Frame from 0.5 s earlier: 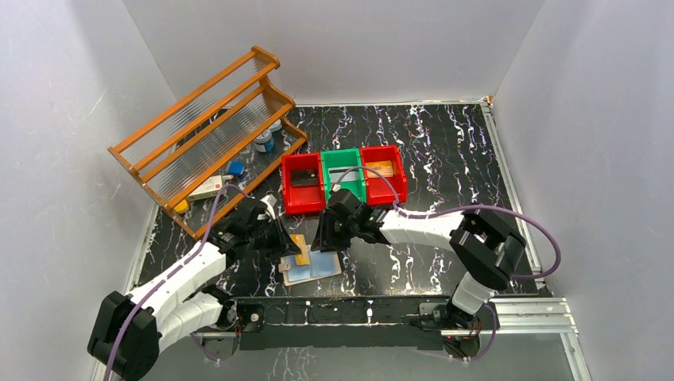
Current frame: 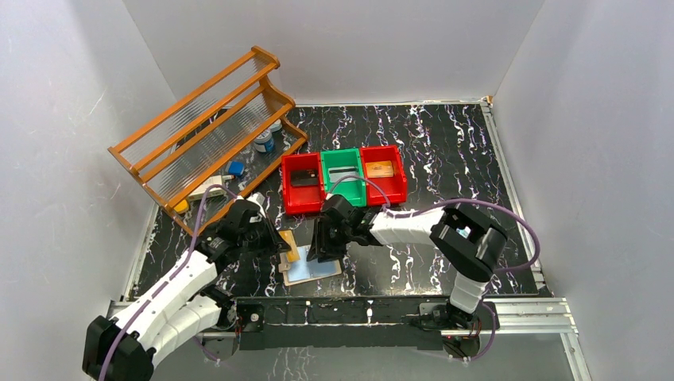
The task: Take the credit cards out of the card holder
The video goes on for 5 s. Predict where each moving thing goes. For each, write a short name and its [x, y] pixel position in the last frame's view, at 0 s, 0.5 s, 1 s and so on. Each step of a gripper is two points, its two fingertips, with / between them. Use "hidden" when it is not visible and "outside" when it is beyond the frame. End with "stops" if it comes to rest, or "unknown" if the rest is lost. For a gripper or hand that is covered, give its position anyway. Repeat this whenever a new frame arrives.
orange credit card: [289, 245] [294, 234] [299, 223] [310, 219] [313, 221] [318, 217] [352, 183] [378, 170] hidden hidden hidden
robot's left gripper: [289, 247]/[290, 247] [288, 238]/[288, 237] [300, 224]/[301, 224] [310, 221]/[310, 220] [312, 223]/[313, 223] [298, 228]/[314, 223] [273, 236]/[298, 227] [267, 232]/[294, 225] stops
robot's right gripper: [308, 258]/[318, 259] [305, 240]/[323, 242] [321, 212]/[338, 215] [307, 216]/[315, 217] [314, 221]/[314, 221] [322, 216]/[322, 216] [369, 175]/[369, 175] [387, 175]/[387, 175] [381, 169]/[381, 169] stops

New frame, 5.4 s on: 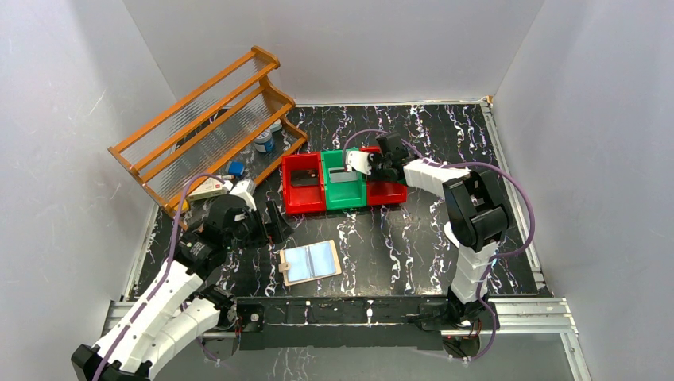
tan card holder with blue sleeves: [311, 262] [311, 262] [311, 262] [311, 262] [311, 262] [310, 263] [304, 269] [306, 268] [318, 255] stops
robot's left gripper: [265, 235]/[293, 230] [265, 236]/[293, 230] [267, 243]/[294, 234] [276, 255]/[298, 245] [284, 253]/[304, 245] [286, 259]/[303, 253] [294, 258]/[306, 254] [298, 260]/[304, 257] [298, 260]/[303, 257] [289, 234]/[312, 227] [248, 200]/[279, 191]
robot's right gripper: [381, 174]/[382, 166] [386, 175]/[388, 166] [357, 162]/[371, 151] [335, 245]/[346, 245] [323, 247]/[332, 249] [323, 254]/[333, 256] [316, 258]/[322, 260] [312, 259]/[312, 259] [316, 257]/[316, 257] [342, 235]/[356, 238] [364, 174]/[395, 174]

